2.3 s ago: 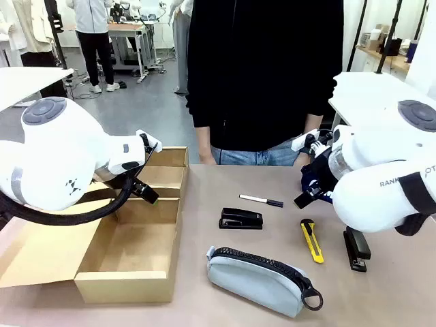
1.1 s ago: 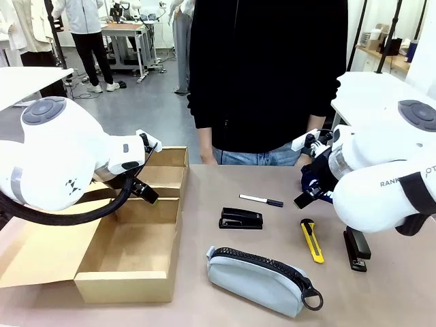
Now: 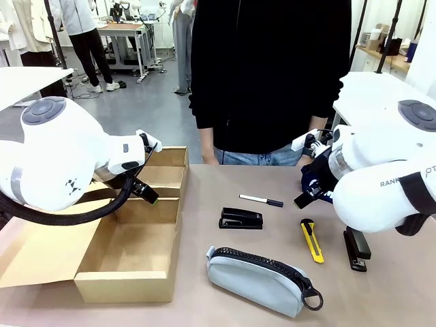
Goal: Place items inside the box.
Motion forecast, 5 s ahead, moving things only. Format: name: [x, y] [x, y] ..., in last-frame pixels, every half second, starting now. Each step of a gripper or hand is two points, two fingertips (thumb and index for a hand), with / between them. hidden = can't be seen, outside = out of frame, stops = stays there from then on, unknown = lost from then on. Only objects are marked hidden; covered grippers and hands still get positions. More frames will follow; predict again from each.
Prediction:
black stapler: [357, 248] [357, 248] [357, 248] [357, 248] [357, 248] [357, 248] [357, 247] [358, 242] [292, 181] [233, 136] [197, 153]
hand on the left: [219, 172]/[214, 181] [218, 172]/[213, 181] [218, 173]/[213, 181] [217, 172]/[212, 181] [215, 171]/[210, 179] [213, 170]/[208, 178] [209, 167]/[204, 173] [206, 163]/[201, 168] [223, 144]/[218, 154] [231, 131]/[226, 144] [203, 139]/[192, 149]
hand on the right: [295, 172]/[299, 181] [295, 172]/[299, 181] [294, 172]/[298, 181] [295, 166]/[298, 176] [300, 152]/[302, 163] [305, 137]/[305, 149] [331, 199]/[341, 214] [352, 245]/[371, 262] [290, 178]/[299, 194] [243, 128]/[244, 142] [258, 145]/[260, 157]
robot's left gripper: [153, 200]/[131, 186] [150, 189]/[128, 178] [22, 138]/[15, 156] outside outside outside stops
robot's right gripper: [318, 186]/[295, 202] [337, 174]/[311, 182] outside outside outside outside outside outside outside [401, 175]/[382, 169] [388, 174]/[369, 173]

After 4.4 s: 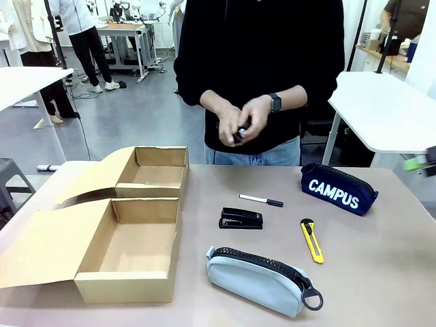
black stapler: [240, 132] [204, 149] [169, 166] [147, 176] stops
navy CAMPUS pencil case: [339, 189] [339, 189] [339, 189] [339, 189] [339, 189] [339, 190] [354, 190] [374, 191] [393, 191] [378, 191] [363, 191]
light blue pencil case: [260, 281] [260, 281] [260, 281] [260, 281] [260, 281] [260, 281] [260, 281] [260, 281] [260, 281] [244, 231] [227, 181]
hand on the left: [237, 129]/[232, 143] [209, 138]/[199, 148] [180, 146]/[166, 152] [179, 141]/[170, 145] [188, 158]/[183, 164] [189, 162]/[184, 169] [212, 178]/[209, 189] [240, 199]/[240, 214] [268, 219]/[272, 240] [246, 183]/[246, 199] [224, 146]/[220, 159]
hand on the right: [240, 125]/[240, 140] [255, 141]/[257, 154] [269, 158]/[273, 168] [277, 168]/[282, 176] [277, 169]/[283, 177] [278, 168]/[284, 177] [283, 168]/[289, 176] [289, 168]/[294, 176] [295, 168]/[300, 175] [294, 169]/[298, 177] [293, 171]/[297, 179]
robot's right gripper: [426, 173]/[407, 164] [392, 176]/[373, 171] [354, 152]/[336, 161] [346, 161]/[331, 173] [338, 180]/[325, 191] [333, 190]/[328, 194] [335, 191]/[335, 191] [340, 192]/[339, 192] [387, 191]/[385, 191] [399, 199]/[397, 199] [400, 201]/[398, 201]

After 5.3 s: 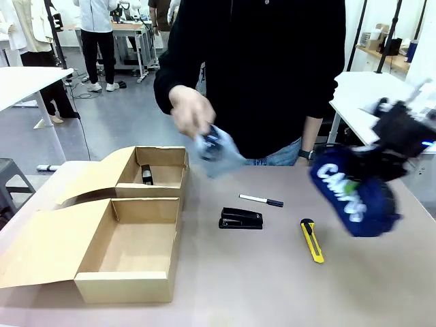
navy CAMPUS pencil case: [354, 191] [255, 210] [216, 208] [167, 209] [142, 224] [124, 236] [134, 242] [141, 247] [140, 247] [142, 248] [144, 246]
light blue pencil case: [217, 151] [161, 150] [169, 167] [172, 170] hidden hidden hidden hidden hidden hidden hidden
hand on the left: [211, 124]/[205, 134] [160, 141]/[147, 149] [166, 161]/[153, 172] [170, 164]/[153, 172] outside outside outside outside outside outside [262, 196]/[270, 204]
hand on the right: [292, 172]/[296, 181] outside [290, 172]/[294, 181] [288, 172]/[292, 180] [285, 172]/[289, 180] [282, 172]/[287, 180] outside outside outside outside [290, 170]/[294, 178]
robot's right gripper: [348, 192]/[346, 191] [237, 209]/[234, 209] [231, 208]/[228, 208] [135, 205]/[132, 204] [117, 214]/[114, 213] [125, 230]/[123, 229] [134, 236]/[131, 235] [142, 243]/[139, 242] [155, 243]/[126, 234] [151, 241]/[125, 232] [165, 225]/[124, 213]

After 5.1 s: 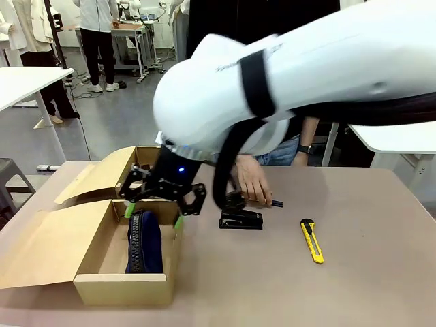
white marker with black cap: [261, 200] hidden hidden [138, 174] [138, 175] [138, 177] stops
hand on the left: [262, 196]/[270, 204] [259, 191]/[261, 200] [207, 178]/[205, 188] [155, 165]/[148, 176] [160, 164]/[152, 173] [178, 165]/[172, 173] [197, 166]/[191, 173] [198, 166]/[192, 173] [198, 166]/[193, 173] [201, 166]/[196, 172] [203, 165]/[198, 171]
hand on the right: [290, 170]/[294, 178] [290, 170]/[295, 178] [288, 170]/[293, 178] [285, 170]/[290, 178] [282, 170]/[287, 178] [278, 169]/[283, 177] [275, 168]/[280, 176] [274, 167]/[279, 175] [273, 166]/[278, 174] [281, 189]/[292, 201] [293, 217]/[307, 233]
robot's right gripper: [173, 224]/[130, 213] [197, 219]/[154, 207] [214, 198]/[176, 176] [334, 182]/[331, 138] [415, 202]/[433, 160] [409, 224]/[420, 184] [414, 220]/[427, 180] [413, 220]/[426, 180] [388, 187]/[371, 163] [377, 178]/[358, 161] outside

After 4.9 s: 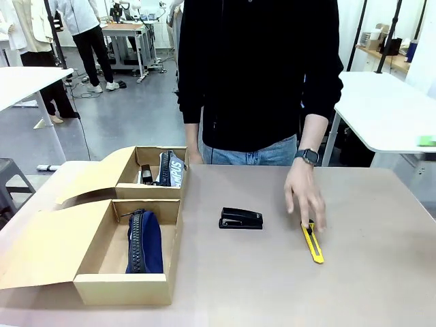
yellow utility knife: [312, 240] [312, 240] [304, 197] [244, 178] [184, 158] [136, 145] [137, 156] [138, 168] [138, 176] stops
hand on the left: [204, 166]/[198, 172] [202, 163]/[198, 169] [206, 159]/[201, 163] [182, 154]/[175, 156] [159, 148]/[150, 148] [141, 145]/[129, 145] [146, 153]/[130, 157] [151, 160]/[130, 169] [161, 160]/[140, 172] [195, 131]/[190, 136] [192, 157]/[187, 163]
hand on the right: [290, 212]/[306, 228] [303, 238]/[311, 255] [298, 193]/[308, 207] [294, 183]/[302, 194] [289, 173]/[297, 182] [285, 165]/[292, 172] outside outside outside outside outside
robot's right gripper: [421, 156]/[417, 140] outside outside outside [309, 169]/[317, 186] [306, 173]/[315, 192] [259, 195]/[262, 216] [243, 204]/[244, 224] [235, 212]/[235, 230] [242, 215]/[242, 228] [244, 218]/[243, 225]

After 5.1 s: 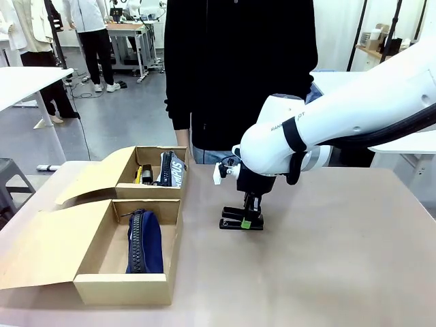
black stapler: [241, 219] [262, 213] [283, 206] [253, 193] [262, 207] [335, 232] [337, 231] [338, 230] [340, 229] [330, 226] [321, 223]
cardboard box with hinged lid: [133, 176] [133, 176] [133, 176] [133, 176] [134, 173] [137, 159] [142, 164] [147, 169] [153, 174] stops
hand on the left: [191, 163]/[186, 169] [193, 164]/[188, 170] [196, 165]/[190, 171] [174, 153]/[163, 159] [123, 128]/[122, 143] [118, 99]/[119, 113] [141, 116]/[140, 126] [165, 133]/[161, 138] [189, 150]/[183, 151] [195, 152]/[189, 154] [201, 154]/[196, 157]
hand on the right: outside outside [278, 166]/[284, 173] [195, 136]/[198, 149] [94, 152]/[90, 180] [91, 131]/[84, 160] [119, 148]/[116, 169] [148, 165]/[148, 179] [176, 181]/[180, 188] [207, 167]/[213, 174] [238, 153]/[246, 159]
robot's right gripper: [244, 218]/[244, 225] [260, 214]/[258, 219] [285, 212]/[283, 215] [259, 201]/[252, 201] [263, 212]/[249, 209] [336, 237]/[321, 230] [344, 229]/[328, 219] [343, 233]/[328, 223] [343, 233]/[328, 223] [342, 234]/[327, 224] [325, 226]/[310, 218]

